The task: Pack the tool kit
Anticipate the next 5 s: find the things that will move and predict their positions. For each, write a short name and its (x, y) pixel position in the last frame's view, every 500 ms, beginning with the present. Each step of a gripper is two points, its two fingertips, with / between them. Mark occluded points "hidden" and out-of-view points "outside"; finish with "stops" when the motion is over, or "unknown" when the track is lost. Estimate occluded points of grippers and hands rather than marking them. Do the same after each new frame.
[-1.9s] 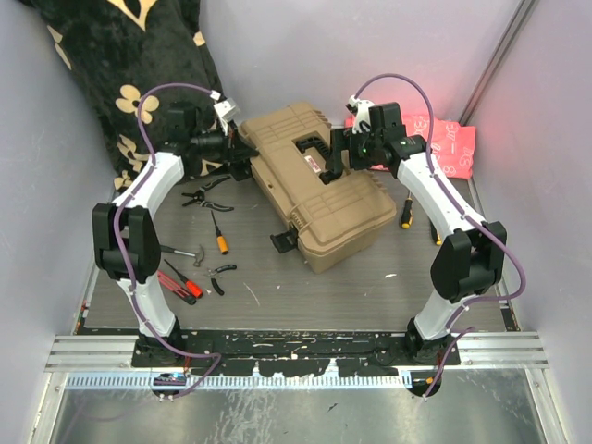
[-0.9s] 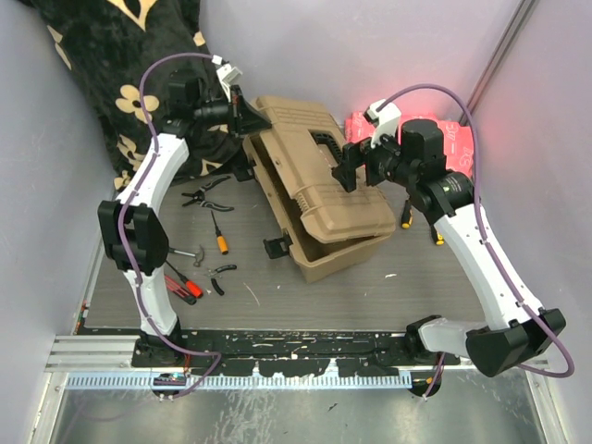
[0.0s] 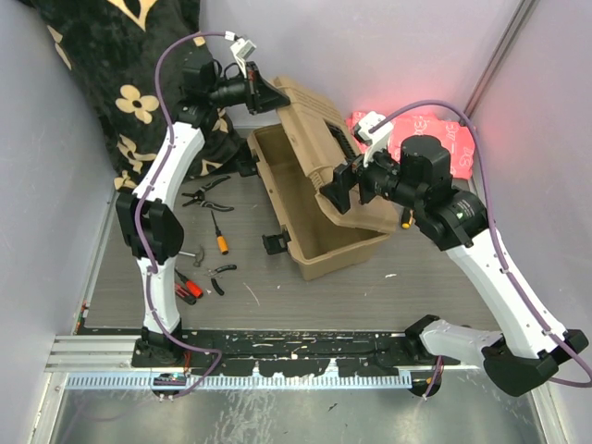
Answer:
tan plastic toolbox: (320, 180) (320, 179) (320, 179) (322, 178) (327, 177) (333, 177) (335, 178) (335, 175) (332, 171) stops
robot's left gripper: (291, 99)/(291, 99) (296, 94)/(296, 94) (296, 95)/(296, 95) (295, 87)/(305, 100) (268, 95)/(280, 114) (263, 176)/(283, 170) (273, 189)/(294, 171) (297, 194)/(303, 189) (279, 192)/(285, 186) (257, 193)/(264, 188) (260, 189)/(267, 184)
robot's right gripper: (320, 188)/(348, 164) (314, 201)/(341, 174) (317, 199)/(347, 174) (344, 190)/(374, 172) (365, 181)/(400, 170) (378, 178)/(414, 171) (378, 178)/(413, 171) (379, 177)/(414, 170) (396, 155)/(428, 152) (406, 161)/(433, 159) (413, 167)/(430, 168)

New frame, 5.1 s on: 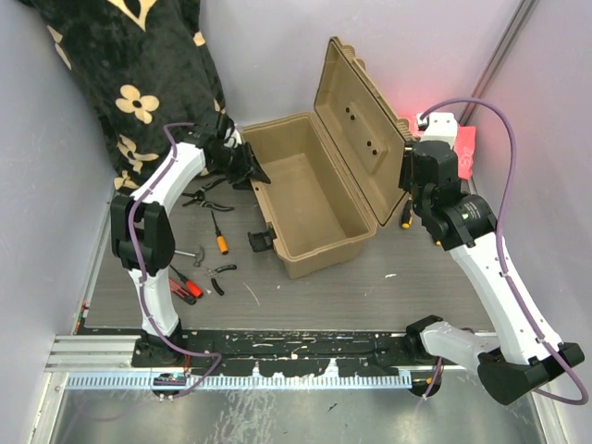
tan plastic toolbox: (331, 168) (336, 167) (338, 166) (339, 166) (339, 166) (339, 166) (338, 168) (344, 169) (351, 170) stops
robot's left gripper: (260, 188)/(268, 183) (263, 183)/(270, 178) (262, 183)/(270, 178) (262, 184)/(269, 179) (263, 184)/(270, 179) (264, 183)/(271, 178) (263, 189)/(270, 184) (271, 186)/(278, 182) (278, 184)/(285, 180) (277, 180)/(293, 173) (262, 174)/(281, 165)
robot's right gripper: (413, 167)/(431, 168) (416, 173)/(431, 177) (411, 182)/(424, 187) (394, 207)/(417, 218) (397, 209)/(404, 214) (396, 208)/(408, 217) (395, 207)/(416, 219) (411, 191)/(437, 201) (422, 194)/(451, 207) (463, 180)/(496, 200) (467, 169)/(501, 191)

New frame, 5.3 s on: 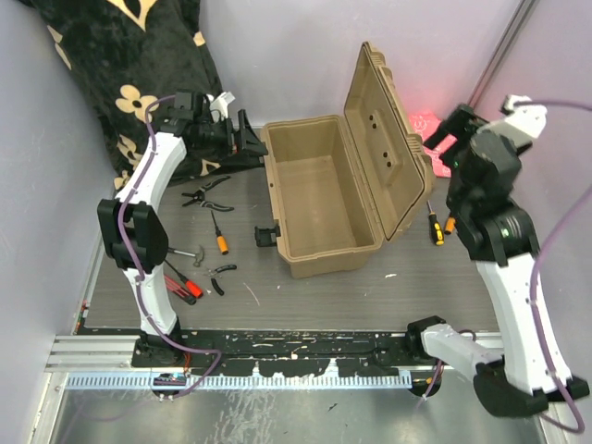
black and yellow screwdriver: hidden hidden hidden hidden hidden (416, 207) (432, 189) (463, 144) (484, 90) (435, 84) (386, 79)
robot's left gripper: (251, 162)/(268, 152) (248, 164)/(264, 155) (228, 158)/(249, 155) (207, 173)/(232, 176) (207, 178)/(232, 181) (212, 174)/(236, 174) (217, 171)/(240, 169) (224, 165)/(244, 162) (237, 150)/(250, 150) (267, 125)/(271, 132) (313, 117)/(314, 129)
robot's right gripper: (446, 120)/(482, 142) (471, 55)/(502, 76) (459, 131)/(481, 147) (427, 184)/(446, 195) (403, 204)/(422, 212) (410, 208)/(417, 211) (418, 203)/(424, 205) (464, 145)/(471, 148) (479, 90)/(486, 93) (459, 56)/(464, 57) (381, 79)/(384, 79)

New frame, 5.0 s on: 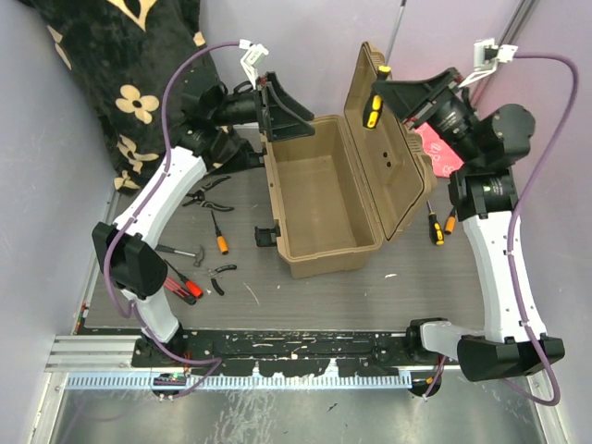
black and yellow screwdriver: (382, 79) (359, 89) (339, 99) (327, 110) (323, 122) (322, 142) (325, 167) (331, 176) (324, 182) (306, 191) (294, 197)
robot's left gripper: (315, 117)/(316, 129) (329, 119)/(330, 130) (336, 129)/(337, 134) (336, 134)/(336, 136) (328, 141)/(330, 143) (324, 164)/(327, 163) (322, 189)/(326, 187) (336, 193)/(340, 192) (332, 195)/(343, 191) (329, 195)/(344, 190) (322, 160)/(335, 151)
robot's right gripper: (375, 81)/(379, 81) (337, 98)/(341, 98) (324, 109)/(329, 108) (323, 111)/(332, 109) (362, 93)/(393, 77) (475, 81)/(524, 90) (481, 101)/(529, 120) (484, 76)/(531, 94) (478, 116)/(511, 130) (439, 190)/(466, 200) (428, 212)/(451, 220)

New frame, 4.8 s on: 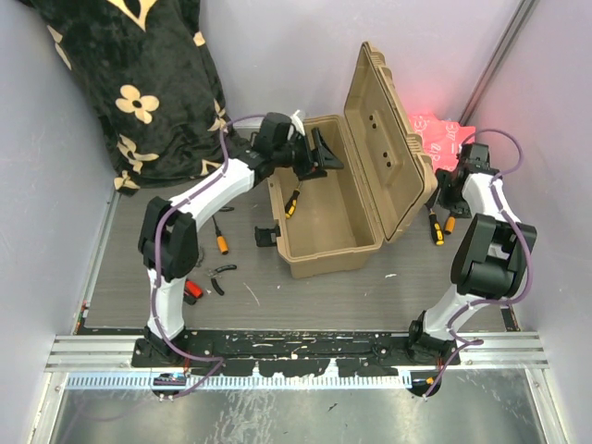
black and yellow screwdriver: (435, 226) (433, 224) (433, 220) (453, 175) (475, 104) (467, 60) (402, 66) (348, 82) (341, 84) (339, 90) (330, 119)
robot's left gripper: (327, 173)/(341, 165) (317, 162)/(330, 152) (312, 162)/(325, 151) (312, 159)/(324, 149) (318, 146)/(329, 138) (323, 136)/(331, 132) (328, 106)/(334, 108) (340, 111)/(341, 118) (341, 113)/(342, 119) (352, 119)/(353, 125) (352, 125)/(354, 126)
robot's right gripper: (431, 208)/(456, 216) (423, 214)/(443, 221) (430, 219)/(432, 220) (450, 168)/(455, 170) (481, 103)/(488, 105) (470, 48)/(476, 49) (376, 64)/(380, 63) (339, 82)/(343, 81) (335, 83)/(339, 82) (332, 87)/(337, 86) (332, 98)/(355, 91)

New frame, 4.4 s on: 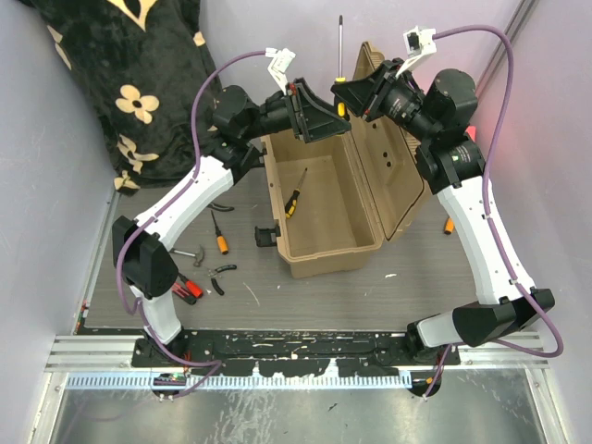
black and yellow screwdriver: (340, 86) (331, 115) (321, 144) (318, 176) (317, 197) (324, 203) (340, 212) stops
robot's left gripper: (351, 118)/(352, 125) (354, 123)/(355, 125) (325, 160)/(329, 158) (319, 204)/(324, 203) (312, 217)/(318, 218) (307, 216)/(321, 217) (318, 182)/(334, 185) (314, 149)/(332, 155) (307, 166)/(326, 172) stops
robot's right gripper: (332, 86)/(337, 85) (332, 95)/(348, 91) (410, 54)/(458, 51) (441, 52)/(492, 60) (436, 64)/(485, 72) (450, 69)/(501, 78) (457, 24)/(509, 33) (464, 144)/(494, 157) (452, 192)/(478, 202) (443, 206)/(465, 215) (439, 217)/(456, 224)

